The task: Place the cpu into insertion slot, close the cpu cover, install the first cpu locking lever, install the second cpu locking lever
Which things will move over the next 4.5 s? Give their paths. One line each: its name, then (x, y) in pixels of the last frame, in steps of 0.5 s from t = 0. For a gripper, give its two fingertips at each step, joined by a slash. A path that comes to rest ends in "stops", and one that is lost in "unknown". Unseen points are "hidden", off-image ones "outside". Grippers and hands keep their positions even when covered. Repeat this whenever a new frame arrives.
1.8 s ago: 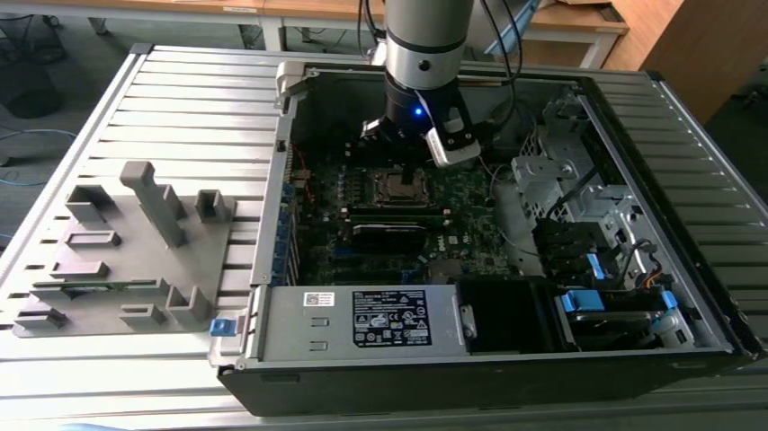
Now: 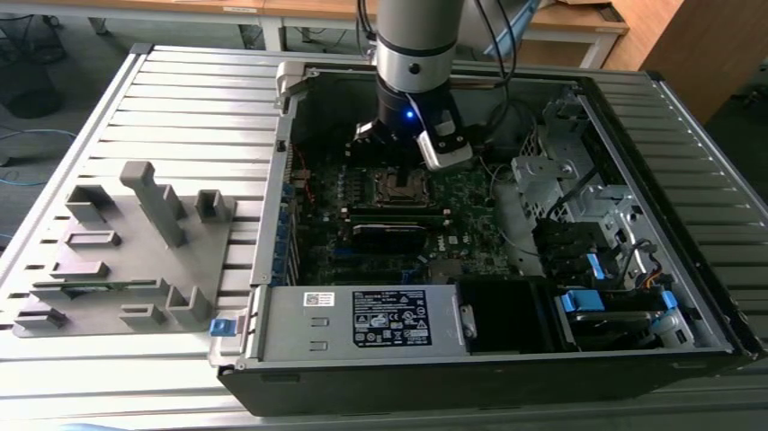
gripper: (405, 178)/(404, 178) (402, 180)/(401, 180) (402, 180)/(401, 180) (402, 181)/(401, 181) (401, 183)/(401, 183) (401, 183)/(401, 183) (398, 184)/(397, 184) (395, 186)/(394, 186) (393, 190)/(392, 190) (390, 193)/(390, 193)

